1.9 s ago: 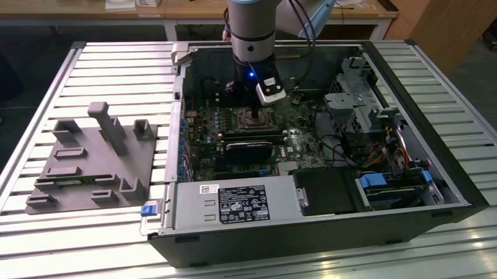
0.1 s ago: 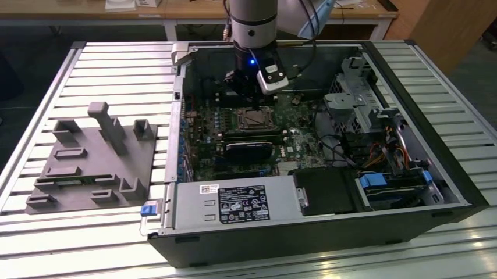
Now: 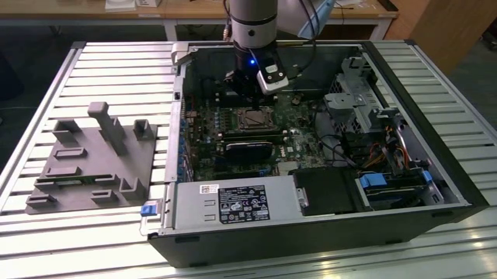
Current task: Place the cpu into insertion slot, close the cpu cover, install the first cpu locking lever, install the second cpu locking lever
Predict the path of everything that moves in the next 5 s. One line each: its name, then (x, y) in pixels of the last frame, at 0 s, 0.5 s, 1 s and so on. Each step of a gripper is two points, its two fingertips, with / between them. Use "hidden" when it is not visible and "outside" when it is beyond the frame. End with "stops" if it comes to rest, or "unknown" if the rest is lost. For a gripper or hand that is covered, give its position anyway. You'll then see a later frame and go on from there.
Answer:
gripper: (256, 111)/(256, 111) (256, 111)/(256, 111) (257, 113)/(256, 113) (257, 116)/(257, 116) (258, 119)/(257, 119) (258, 122)/(258, 122) (259, 124)/(259, 124) (259, 125)/(258, 125) (257, 127)/(257, 127) stops

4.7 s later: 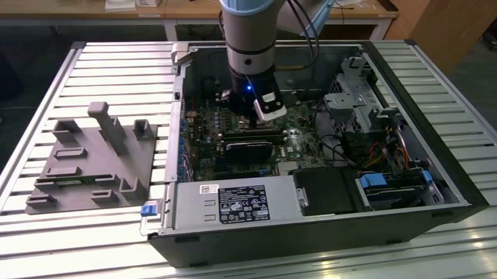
gripper: (254, 128)/(253, 128) (253, 128)/(253, 128) (253, 128)/(252, 128) (250, 129)/(250, 129) (249, 130)/(249, 130) (247, 130)/(247, 130) (244, 131)/(244, 131) (243, 132)/(243, 132) stops

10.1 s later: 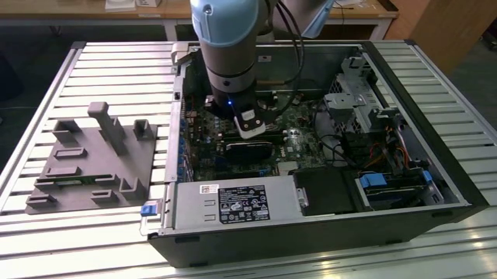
gripper: (239, 128)/(239, 128) (243, 129)/(243, 129) (248, 128)/(248, 128) (249, 125)/(249, 125) (251, 124)/(251, 124) (253, 123)/(253, 123) (254, 121)/(254, 121) (256, 120)/(256, 120) stops

